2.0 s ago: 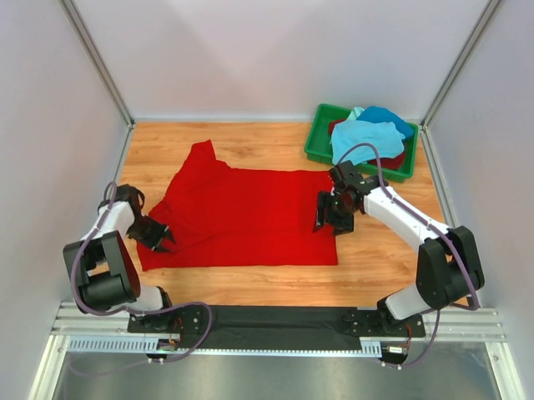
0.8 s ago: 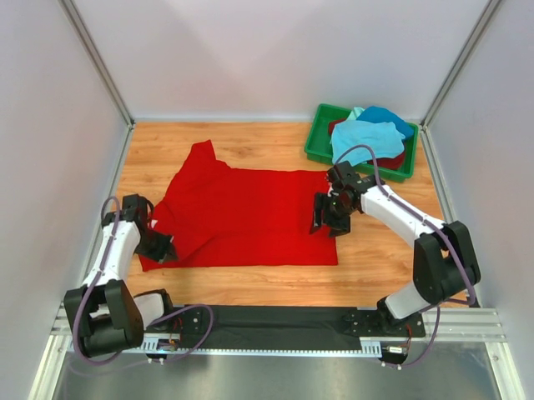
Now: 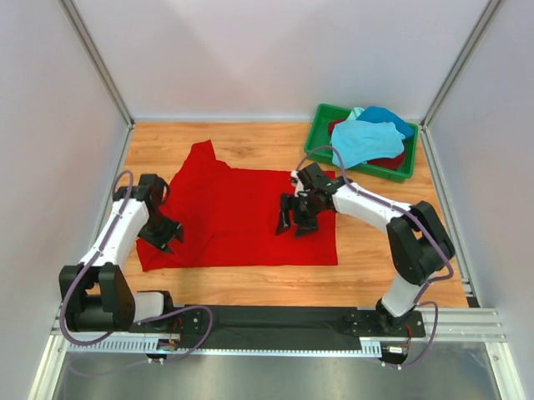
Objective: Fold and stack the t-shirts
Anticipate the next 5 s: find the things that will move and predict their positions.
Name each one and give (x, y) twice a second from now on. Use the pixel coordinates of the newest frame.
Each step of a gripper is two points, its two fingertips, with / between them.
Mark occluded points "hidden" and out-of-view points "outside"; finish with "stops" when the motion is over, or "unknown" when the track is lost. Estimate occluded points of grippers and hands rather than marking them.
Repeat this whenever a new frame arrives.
robot's left gripper: (172, 255)/(181, 244) (142, 237)/(154, 229) (139, 235)/(151, 228) (137, 233)/(149, 227) (137, 232)/(148, 225) (139, 227)/(156, 221) (156, 231)/(170, 224) (162, 245)/(169, 240) (155, 246)/(166, 238) (162, 237)/(162, 237) (153, 248)/(153, 248)
robot's right gripper: (276, 236)/(292, 238) (201, 253)/(209, 255) (190, 257)/(196, 260) (187, 261)/(192, 264) (189, 262)/(192, 264) (194, 255)/(194, 255) (207, 242)/(207, 242) (209, 237)/(209, 237) (207, 237)/(207, 237) (208, 237)/(208, 237) (213, 249)/(213, 249)

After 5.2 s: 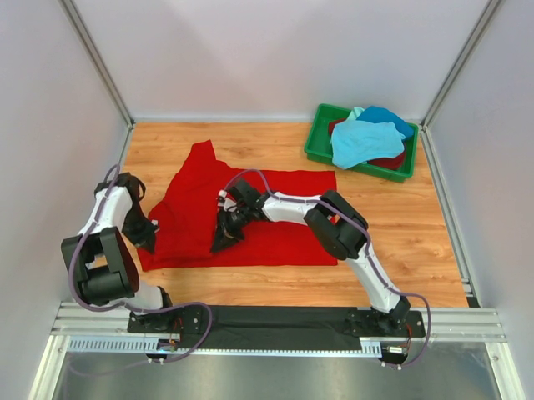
robot's left gripper: (151, 255)/(151, 255) (143, 245)/(148, 241) (153, 240)/(158, 236) (135, 246)/(155, 230) (138, 242)/(151, 231) (140, 243)/(150, 234) (150, 245)/(157, 239) (152, 250)/(158, 245) (153, 247)/(153, 247) (147, 239)/(147, 239) (135, 242)/(146, 235)
robot's right gripper: (211, 252)/(213, 252) (215, 238)/(221, 239) (209, 250)/(217, 252) (205, 248)/(210, 249) (204, 251)/(207, 252) (205, 243)/(205, 243) (201, 240)/(201, 240) (200, 239)/(200, 239) (199, 239)/(199, 239) (200, 239)/(200, 239) (205, 239)/(211, 240)

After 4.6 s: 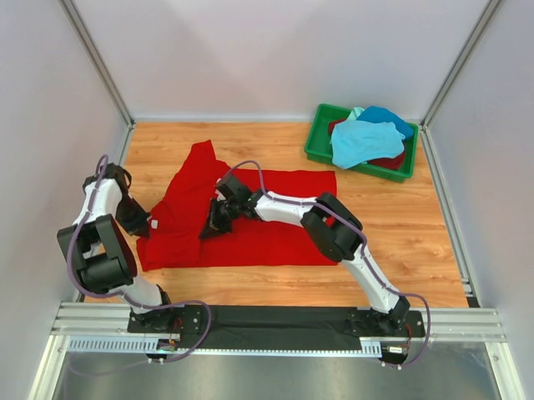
robot's left gripper: (148, 239)/(148, 239) (140, 231)/(147, 226) (162, 236)/(163, 235) (163, 242)/(164, 241) (162, 234)/(164, 232) (169, 239)/(171, 237) (170, 240)/(172, 239) (167, 240)/(170, 238) (157, 226)/(165, 220) (158, 231)/(166, 225) (160, 234)/(166, 229)
robot's right gripper: (200, 238)/(200, 238) (209, 240)/(216, 241) (198, 230)/(200, 230) (208, 249)/(208, 249) (213, 250)/(217, 250) (203, 242)/(208, 243) (205, 244)/(205, 244) (212, 250)/(213, 250) (207, 254)/(213, 255) (202, 262)/(207, 262) (202, 260)/(202, 260)

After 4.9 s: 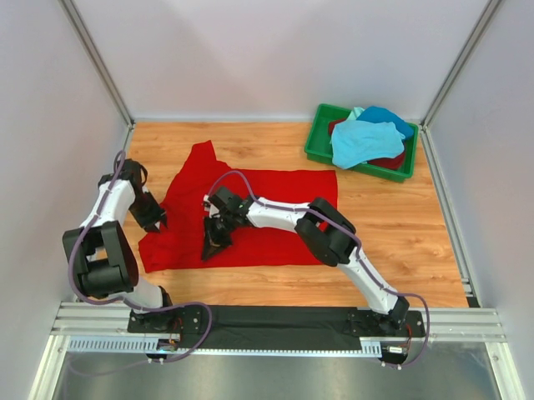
red t-shirt: (239, 217) (239, 217) (239, 217) (239, 217) (239, 217) (239, 217) (239, 217) (239, 217) (239, 217) (227, 217) (220, 217)
robot's left gripper: (160, 233)/(166, 229) (157, 234)/(164, 230) (158, 234)/(165, 229) (159, 235)/(166, 230) (159, 239)/(166, 234) (153, 236)/(160, 232) (166, 261)/(166, 261) (143, 243)/(149, 235) (172, 204)/(174, 202) (151, 212)/(153, 211) (156, 194)/(163, 190)
robot's right gripper: (202, 259)/(202, 259) (206, 259)/(206, 259) (201, 260)/(207, 261) (200, 259)/(206, 260) (207, 263)/(207, 263) (210, 262)/(217, 262) (195, 237)/(196, 237) (214, 212)/(227, 213) (298, 165)/(311, 168) (311, 168)/(324, 172) (302, 170)/(317, 172)

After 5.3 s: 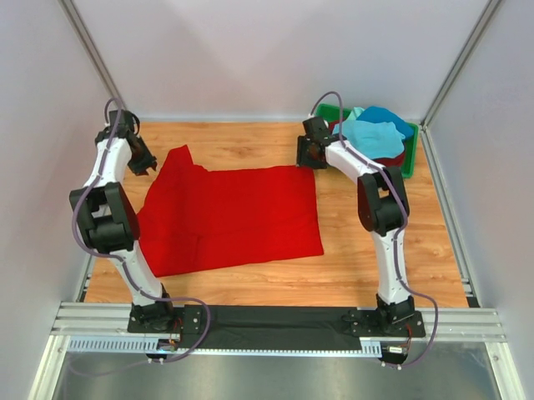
red t-shirt: (220, 217) (220, 217) (220, 217) (220, 217) (223, 215) (223, 216) (224, 223) (220, 229) stops
robot's left gripper: (148, 175)/(155, 171) (140, 181)/(149, 176) (143, 184)/(153, 180) (153, 183)/(154, 183) (160, 173)/(160, 173) (155, 173)/(155, 173) (148, 191)/(148, 191) (142, 208)/(142, 208) (142, 212)/(142, 212) (135, 219)/(150, 210) (160, 180)/(175, 175)
robot's right gripper: (300, 167)/(313, 168) (305, 167)/(314, 167) (306, 167)/(309, 167) (307, 167)/(307, 167) (316, 166)/(316, 166) (316, 163)/(316, 163) (318, 182)/(318, 182) (318, 194)/(318, 194) (318, 204)/(318, 204) (303, 189)/(317, 191) (290, 179)/(304, 180)

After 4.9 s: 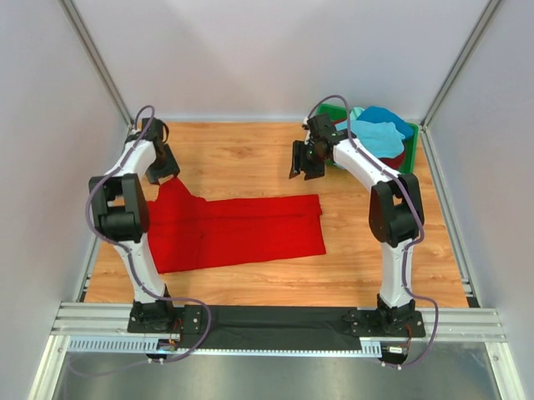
red t-shirt: (219, 231) (219, 231) (219, 230) (221, 234) (221, 234) (221, 234) (222, 228) (226, 219) stops
robot's left gripper: (158, 185)/(173, 179) (168, 180)/(173, 178) (166, 179)/(166, 179) (161, 220)/(161, 220) (134, 240)/(135, 239) (155, 218)/(156, 218) (167, 216)/(168, 216) (165, 197)/(175, 194) (193, 215)/(200, 213) (190, 209)/(199, 207) (194, 212)/(194, 212)
robot's right gripper: (291, 177)/(304, 179) (292, 188)/(305, 189) (288, 190)/(300, 192) (262, 196)/(274, 197) (263, 202)/(276, 203) (282, 192)/(297, 192) (297, 200)/(312, 200) (307, 189)/(323, 188) (267, 189)/(283, 189) (272, 197)/(288, 198) (274, 197)/(290, 198)

